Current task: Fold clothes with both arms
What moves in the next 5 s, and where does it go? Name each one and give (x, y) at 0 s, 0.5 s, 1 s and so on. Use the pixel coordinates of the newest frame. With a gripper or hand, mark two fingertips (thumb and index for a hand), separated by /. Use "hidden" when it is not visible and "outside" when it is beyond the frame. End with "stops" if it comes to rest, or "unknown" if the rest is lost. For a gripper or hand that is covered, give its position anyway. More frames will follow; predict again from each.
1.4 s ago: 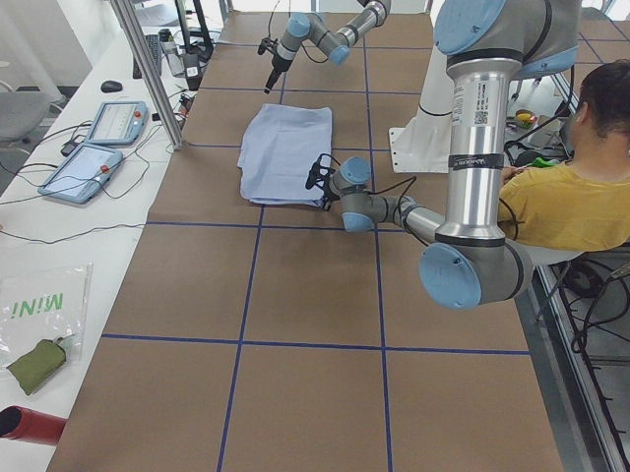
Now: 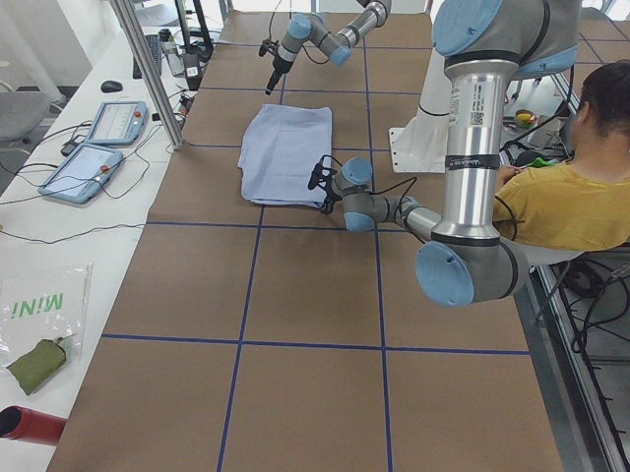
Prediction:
light blue shirt: (286, 155) (286, 156) (286, 157) (285, 158) (275, 164) (265, 170) (261, 170) (258, 171) stops
robot's left gripper: (322, 209)/(330, 190) (324, 205)/(328, 194) (326, 200)/(326, 198) (318, 208)/(318, 208) (260, 225)/(260, 225) (199, 201)/(199, 201) (191, 188)/(192, 187) (201, 197)/(216, 182) (207, 198)/(223, 182) (211, 197)/(227, 182) (212, 199)/(228, 184)
robot's right gripper: (269, 95)/(275, 84) (269, 96)/(275, 85) (269, 96)/(275, 85) (269, 96)/(276, 85) (271, 98)/(278, 88) (277, 102)/(283, 92) (282, 103)/(289, 95) (293, 113)/(302, 105) (311, 130)/(323, 123) (313, 141)/(325, 133) (312, 144)/(322, 138)

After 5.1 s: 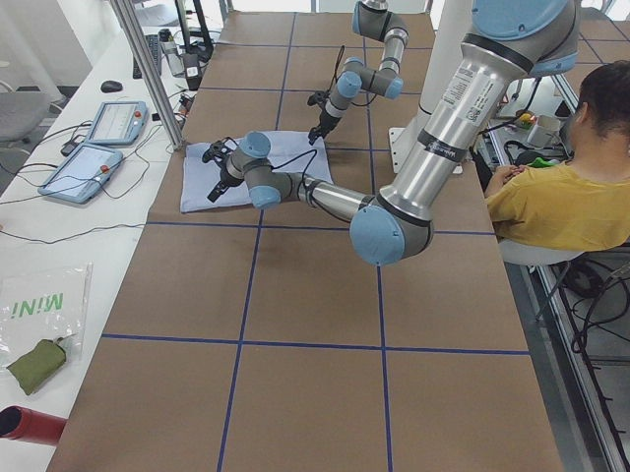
robot's left gripper: (212, 200)/(228, 184) (212, 200)/(228, 185) (212, 201)/(228, 185) (213, 200)/(229, 184) (230, 194)/(245, 177) (277, 195)/(287, 174) (307, 197)/(310, 175) (315, 197)/(315, 179) (321, 194)/(322, 178) (324, 186)/(324, 179) (326, 173)/(326, 172)

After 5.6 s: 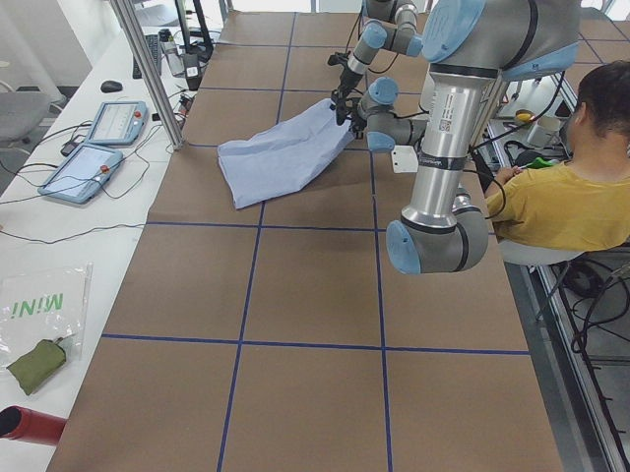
light blue shirt: (285, 156) (304, 150) (314, 146) (309, 146) (301, 151) (296, 154) (295, 156) (293, 157) stops
robot's left gripper: (350, 130)/(350, 130) (372, 122)/(372, 121) (375, 116)/(375, 116) (348, 114)/(348, 114) (306, 123)/(306, 123) (284, 143)/(284, 143) (273, 160)/(273, 159) (268, 168)/(268, 167) (263, 171)/(263, 169) (258, 175)/(264, 160) (259, 174)/(267, 155)
robot's right gripper: (332, 111)/(333, 110) (360, 94)/(360, 94) (354, 91)/(354, 91) (330, 91)/(331, 90) (308, 103)/(308, 103) (290, 118)/(290, 117) (279, 125)/(279, 125) (274, 132)/(274, 132) (268, 132)/(269, 130) (260, 131)/(269, 123) (272, 127)/(283, 116)

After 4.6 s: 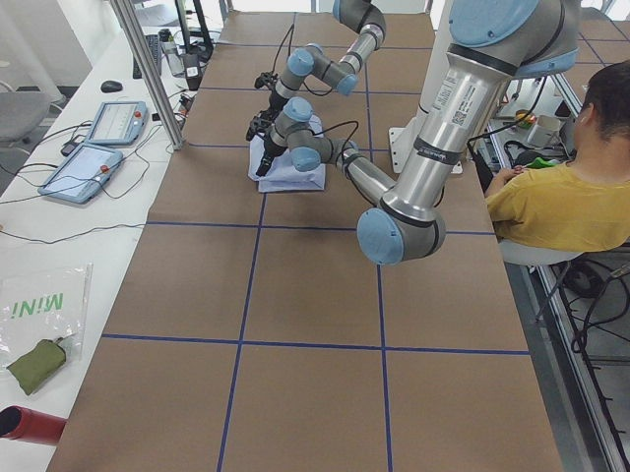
robot's left gripper: (259, 175)/(266, 156) (259, 173)/(267, 155) (260, 172)/(268, 154) (261, 172)/(268, 153) (261, 171)/(269, 153) (271, 174)/(276, 155) (269, 174)/(271, 156) (259, 175)/(259, 161) (258, 170)/(258, 168) (246, 177)/(246, 177) (240, 182)/(241, 174)
robot's right gripper: (261, 131)/(272, 121) (282, 123)/(292, 113) (306, 128)/(314, 117) (304, 134)/(311, 124) (301, 134)/(308, 124) (295, 117)/(302, 106) (287, 105)/(294, 95) stops

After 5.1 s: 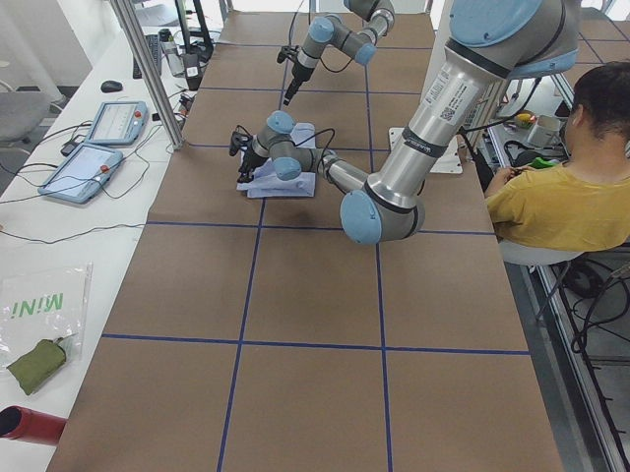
robot's left gripper: (240, 181)/(241, 172) (245, 175)/(254, 156) (245, 200)/(260, 181) (234, 240)/(258, 222) (242, 278)/(264, 254) (258, 303)/(274, 274) (280, 319)/(292, 288) (289, 324)/(299, 290) (288, 326)/(298, 292) (299, 333)/(308, 298) (298, 324)/(308, 290)
robot's right gripper: (286, 105)/(294, 95) (284, 101)/(291, 91) (274, 82)/(281, 72) (274, 41)/(276, 31) (294, 6)/outside (321, 4)/outside (326, 6)/outside stops

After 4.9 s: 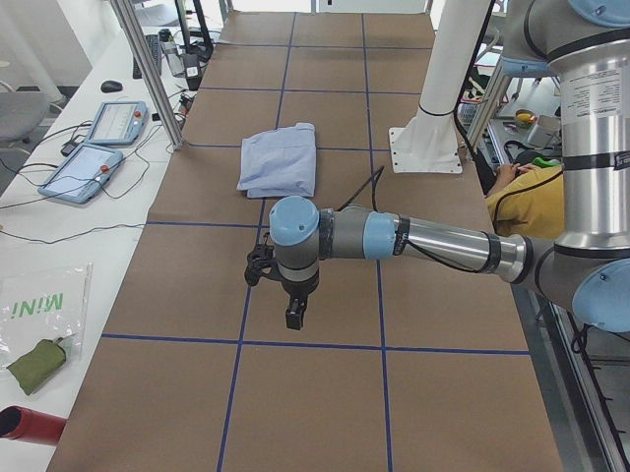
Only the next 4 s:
human hand on the left: (523, 168)/(518, 163) (525, 168)/(522, 164) (527, 168)/(525, 163) (525, 162)/(523, 153) (527, 160)/(525, 149) (528, 163)/(527, 156) (519, 172)/(517, 168) stops

